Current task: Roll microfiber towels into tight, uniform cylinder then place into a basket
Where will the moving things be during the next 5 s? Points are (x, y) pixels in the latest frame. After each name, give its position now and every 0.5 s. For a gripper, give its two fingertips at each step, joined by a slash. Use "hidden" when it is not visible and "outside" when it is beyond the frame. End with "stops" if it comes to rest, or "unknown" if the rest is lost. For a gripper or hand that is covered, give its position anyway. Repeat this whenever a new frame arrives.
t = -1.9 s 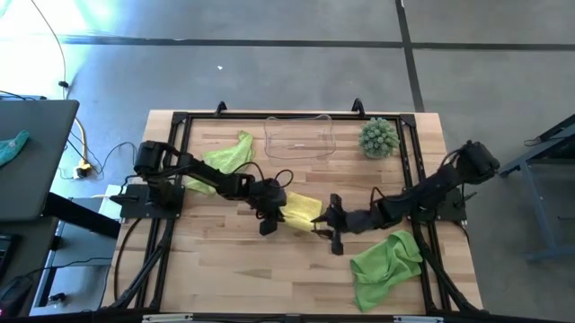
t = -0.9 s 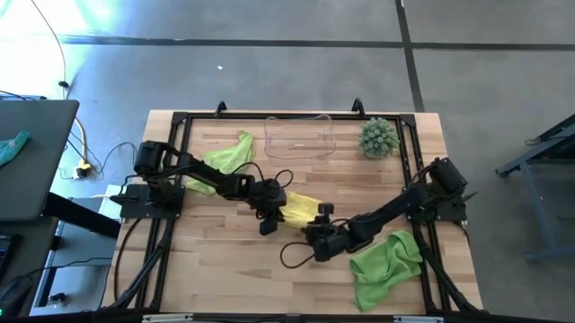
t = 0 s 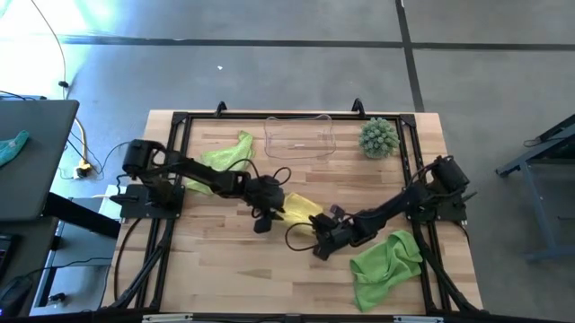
yellow microfiber towel: (300, 212) (298, 214) (298, 214) (299, 216) (297, 219) (297, 216) (297, 216) (295, 217) (290, 222) (287, 225) (287, 226)
robot's left gripper: (284, 213)/(283, 219) (281, 221)/(278, 228) (286, 210)/(283, 218) (282, 219)/(281, 223) (279, 225)/(280, 227) (285, 223)/(285, 225) (287, 224)/(287, 226) (285, 221)/(284, 224) (277, 225)/(276, 228) (279, 228)/(277, 235) (276, 234)/(274, 241)
robot's right gripper: (315, 233)/(315, 233) (312, 232)/(312, 232) (309, 233)/(309, 232) (309, 235)/(311, 231) (310, 229)/(311, 222) (307, 232)/(307, 225) (310, 232)/(312, 223) (312, 230)/(312, 230) (302, 237)/(302, 237) (300, 236)/(300, 235) (297, 235)/(297, 234)

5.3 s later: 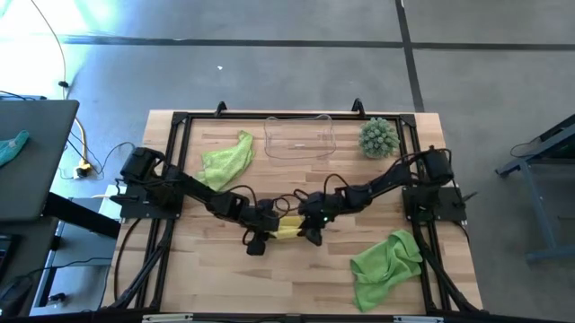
robot's left gripper: (275, 234)/(274, 238) (276, 233)/(276, 237) (277, 232)/(277, 235) (277, 232)/(277, 235) (276, 231)/(276, 234) (266, 224)/(265, 231) (281, 226)/(281, 234) stops
robot's right gripper: (298, 235)/(299, 231) (306, 226)/(305, 218) (299, 239)/(296, 232) (296, 234)/(294, 224) (297, 230)/(296, 220) (297, 228)/(297, 226) (295, 228)/(295, 226) (296, 227)/(296, 222) (293, 223)/(292, 215) (285, 230)/(284, 221) (284, 230)/(283, 218)

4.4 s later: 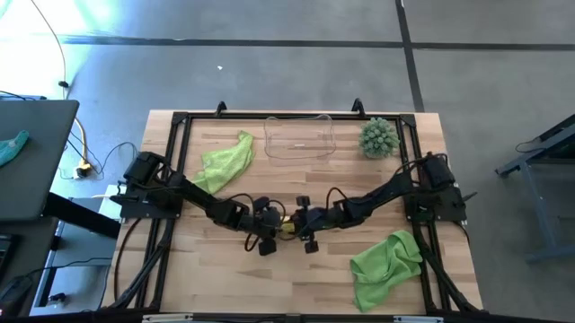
yellow microfiber towel: (286, 227) (285, 226) (284, 225) (286, 212) (292, 181) (298, 150) (301, 131) (296, 135) (293, 142) (296, 147) (299, 148)
robot's left gripper: (279, 226)/(280, 231) (279, 226)/(280, 231) (279, 226)/(280, 231) (276, 225)/(276, 230) (266, 218)/(267, 223) (268, 209)/(269, 214) (270, 187)/(271, 192) (268, 176)/(270, 181) (267, 181)/(269, 186) stops
robot's right gripper: (286, 232)/(285, 223) (284, 231)/(284, 219) (283, 233)/(283, 221) (288, 227)/(288, 224) (294, 211)/(294, 210) (304, 155)/(304, 154) (308, 130)/(308, 129) (303, 133)/(303, 132) (297, 140)/(297, 140) (302, 148)/(301, 146) (304, 151)/(302, 145)

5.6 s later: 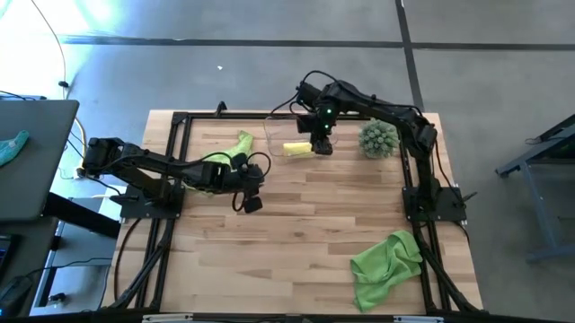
light green microfiber towel: (223, 165) (223, 165) (229, 176) (241, 195) (264, 218) (276, 223) (276, 223) (276, 223) (276, 224) (277, 227) (277, 231)
robot's left gripper: (261, 179)/(263, 184) (235, 163)/(238, 167) (229, 175)/(232, 178) (248, 203)/(251, 206) (269, 229)/(271, 233) (287, 234)/(288, 239) (280, 237)/(281, 242) (272, 238)/(273, 243) (266, 238)/(267, 243) (265, 233)/(266, 239) (288, 222)/(288, 228)
robot's right gripper: (312, 151)/(311, 145) (314, 182)/(311, 175) (328, 215)/(324, 207) (350, 249)/(343, 239) (362, 254)/(355, 245) (319, 222)/(316, 213) (303, 199)/(302, 191) (300, 197)/(299, 189) (302, 200)/(302, 198) (307, 204)/(307, 204) (310, 216)/(310, 216)

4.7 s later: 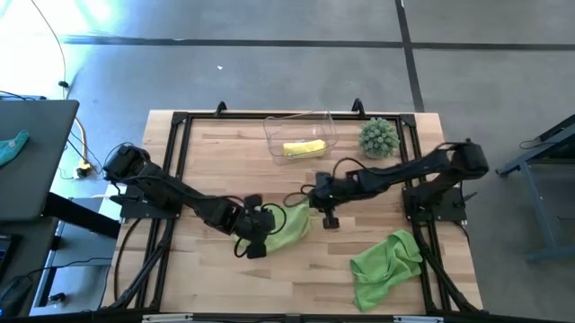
robot's left gripper: (270, 225)/(271, 230) (296, 223)/(295, 229) (301, 225)/(300, 231) (302, 235)/(298, 244) (304, 227)/(300, 238) (304, 227)/(301, 237) (295, 242)/(290, 251) (287, 232)/(285, 242) (281, 230)/(279, 239) (280, 233)/(277, 242) (273, 233)/(270, 242)
robot's right gripper: (309, 207)/(309, 207) (308, 222)/(308, 222) (306, 226)/(306, 226) (304, 227)/(304, 227) (305, 226)/(305, 226) (305, 226)/(305, 226) (306, 218)/(306, 218) (305, 216)/(305, 216) (307, 212)/(307, 212) (316, 211)/(316, 211) (319, 213)/(319, 213)

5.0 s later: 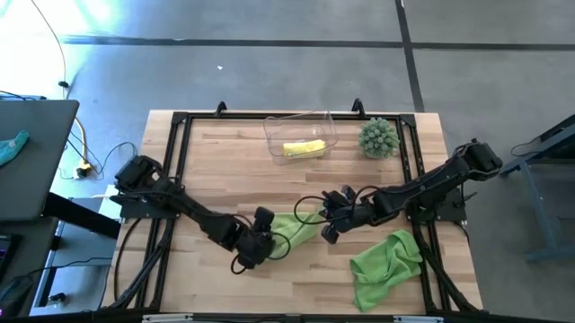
light green microfiber towel: (286, 231) (287, 231) (287, 231) (287, 231) (286, 231) (283, 234) (280, 235) (277, 236) stops
robot's left gripper: (273, 233)/(270, 242) (278, 229)/(274, 235) (285, 236)/(282, 242) (281, 229)/(281, 231) (279, 231)/(279, 231) (261, 245)/(261, 245) (249, 258)/(249, 258) stops
robot's right gripper: (319, 213)/(319, 213) (320, 213)/(320, 213) (320, 211)/(320, 211) (320, 211)/(320, 211) (318, 218)/(319, 217) (316, 235)/(315, 227) (311, 228)/(309, 221) (296, 227)/(292, 221) (292, 231)/(287, 227) (294, 215)/(292, 213) (293, 209)/(293, 209)

